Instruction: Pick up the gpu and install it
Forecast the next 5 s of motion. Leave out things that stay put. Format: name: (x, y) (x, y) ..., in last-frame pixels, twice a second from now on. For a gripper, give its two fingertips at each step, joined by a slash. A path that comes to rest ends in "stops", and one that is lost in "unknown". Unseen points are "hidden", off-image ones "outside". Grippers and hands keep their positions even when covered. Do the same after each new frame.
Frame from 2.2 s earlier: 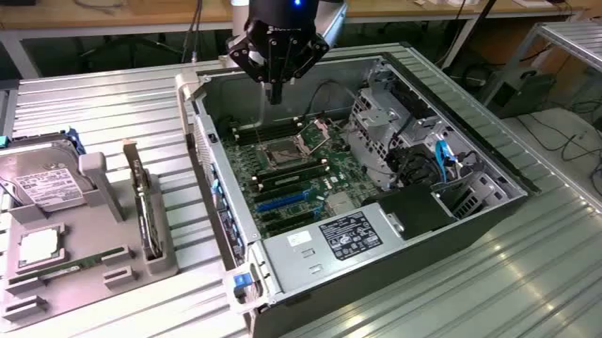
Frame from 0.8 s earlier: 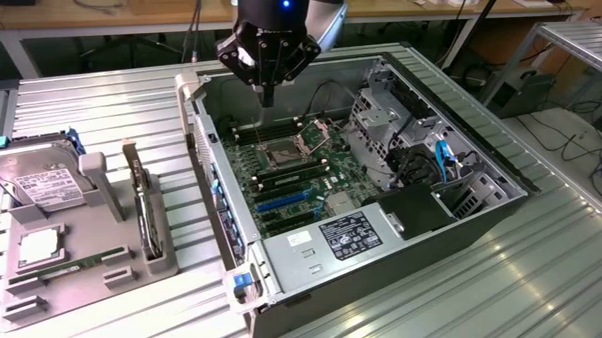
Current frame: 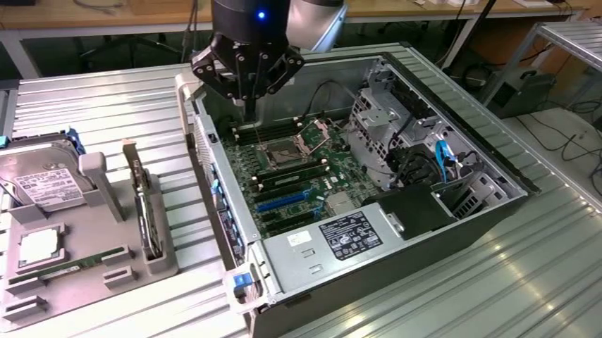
gripper: (251, 117)/(250, 117) (236, 123)/(235, 123) (216, 129)/(215, 129) (194, 137)/(193, 137) (174, 147)/(173, 147) (142, 162)/(141, 162) (129, 166)/(128, 167) (129, 166)/(128, 167) (129, 166)/(128, 167) (130, 166)/(127, 167) (139, 165)/(118, 169)

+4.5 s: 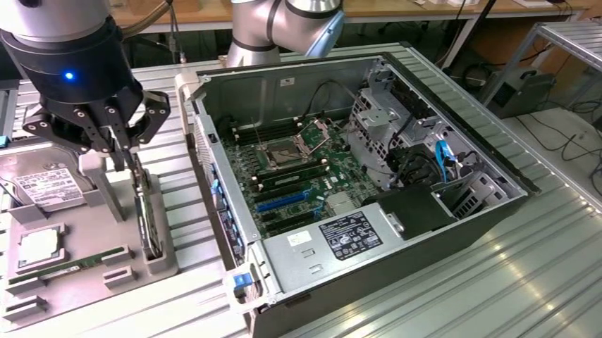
gripper: (130, 166)/(127, 167) (139, 165)/(118, 169) (144, 169)/(115, 174) (144, 177)/(116, 182) (146, 184)/(118, 189) (148, 189)/(120, 194) (150, 194)/(123, 199) (152, 198)/(125, 204) (154, 204)/(128, 210) (155, 208)/(130, 213) (156, 209)/(132, 215)

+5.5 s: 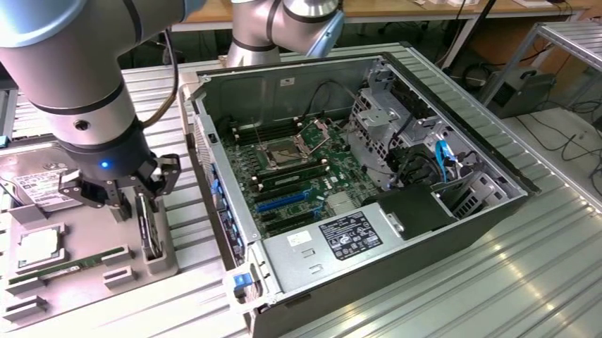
gripper: (155, 209)/(131, 214) (155, 210)/(132, 215) (156, 211)/(132, 216) (156, 211)/(132, 216) (156, 211)/(132, 215) (155, 211)/(133, 216) (152, 212)/(136, 215) (152, 212)/(140, 215) (153, 211)/(141, 214) (156, 210)/(144, 213) (158, 210)/(147, 213)

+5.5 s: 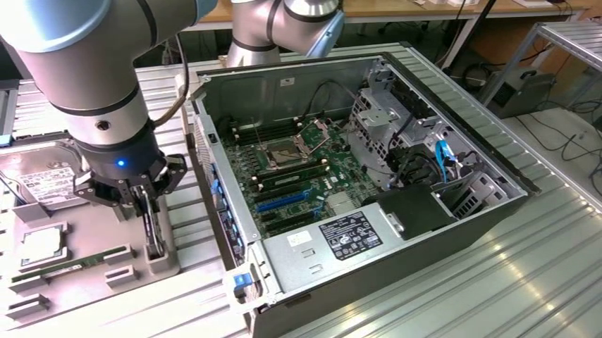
graphics card: (148, 204) (145, 198) (143, 192) (141, 187) (139, 180) (137, 171) (140, 159) (147, 145) (159, 128) (178, 117) (200, 110)
gripper: (158, 209)/(146, 212) (157, 205)/(145, 208) (155, 200)/(142, 203) (150, 191)/(138, 194) (146, 181)/(133, 185) (144, 171)/(130, 174) (146, 157)/(131, 160) (154, 141)/(139, 144) (167, 125)/(152, 128) (185, 113)/(170, 115) (203, 107)/(189, 109)

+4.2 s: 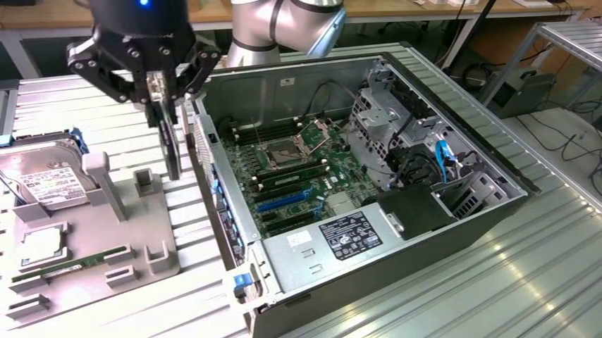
graphics card: (165, 122) (187, 114) (208, 109) (228, 106) (243, 105) (263, 105) (279, 107) (293, 109) (308, 111) (316, 118) (324, 124)
gripper: (173, 120)/(158, 123) (191, 110)/(177, 112) (212, 105)/(198, 107) (233, 101)/(220, 102) (249, 98)/(236, 100) (267, 98)/(256, 99) (286, 100)/(275, 101) (301, 103)/(291, 104) (316, 108)/(307, 109) (327, 115)/(317, 117) (332, 122)/(323, 123)

